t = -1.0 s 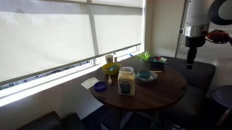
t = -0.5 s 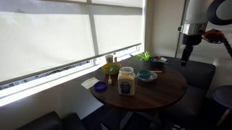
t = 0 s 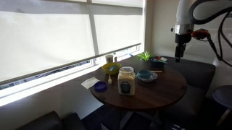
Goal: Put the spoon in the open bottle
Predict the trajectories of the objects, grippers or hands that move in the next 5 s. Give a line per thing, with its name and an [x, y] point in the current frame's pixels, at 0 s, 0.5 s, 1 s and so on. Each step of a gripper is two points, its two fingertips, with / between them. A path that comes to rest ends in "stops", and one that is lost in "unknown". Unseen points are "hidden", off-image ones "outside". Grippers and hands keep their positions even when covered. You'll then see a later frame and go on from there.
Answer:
pale wooden spoon: [153, 72] [153, 72] [153, 72] [153, 72] [153, 72] [153, 72] [153, 72] [153, 72] [153, 71] [154, 71] [164, 63]
gripper: [181, 57]/[177, 62] [181, 56]/[180, 60] [183, 54]/[185, 58] [187, 55]/[194, 57] [178, 55]/[184, 58] [167, 61]/[171, 64] [162, 66]/[165, 70] [159, 70]/[160, 73] [158, 71]/[159, 73] [159, 71]/[159, 72] [166, 62]/[166, 62]

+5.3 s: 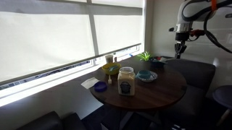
pale wooden spoon: [170, 59] [172, 58] [173, 56] [159, 55] [151, 56] [143, 58] [137, 60] [136, 62] [134, 65] [131, 68] [130, 68]
gripper: [177, 58]/[178, 58] [186, 54]/[188, 54] [182, 54]/[183, 54] [168, 53]/[168, 52] [156, 53]/[156, 53] [151, 53]/[151, 52] [147, 57]/[146, 56] [145, 56]/[143, 55] [143, 61]/[141, 60] [138, 65]/[136, 64] [136, 65]/[132, 64]

